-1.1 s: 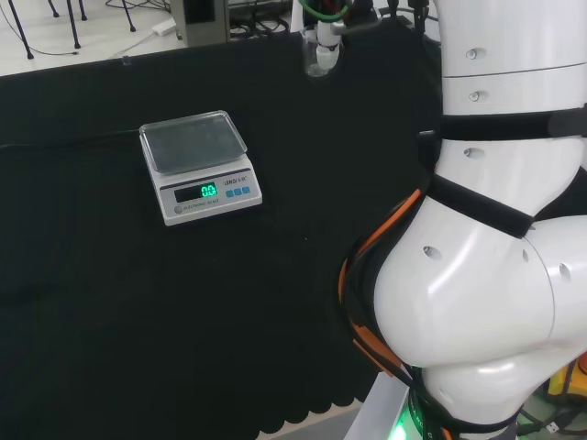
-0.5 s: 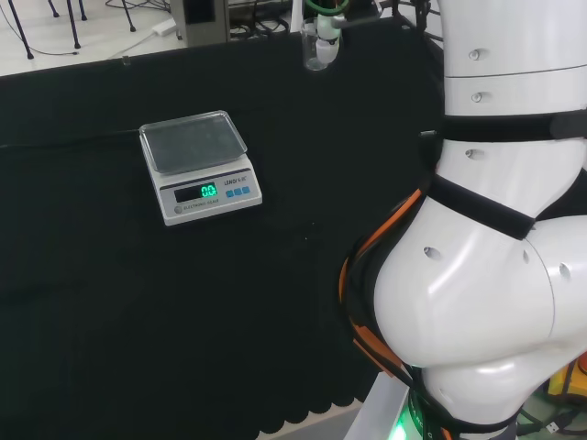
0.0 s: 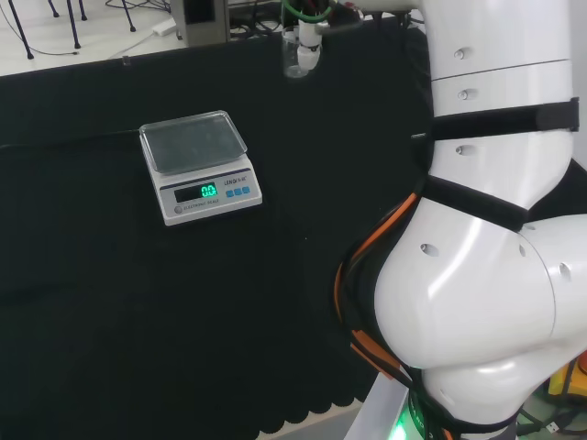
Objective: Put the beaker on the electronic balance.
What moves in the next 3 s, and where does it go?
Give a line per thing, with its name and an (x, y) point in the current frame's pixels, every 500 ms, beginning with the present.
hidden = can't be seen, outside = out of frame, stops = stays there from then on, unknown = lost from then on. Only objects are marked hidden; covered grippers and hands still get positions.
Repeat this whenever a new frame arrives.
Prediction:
clear glass beaker: (295, 52) (266, 65) (236, 77) (223, 88) (210, 98) (199, 108) (194, 119)
robot's hand: (298, 56) (270, 67) (238, 80) (219, 93) (210, 104) (201, 111) (193, 121)

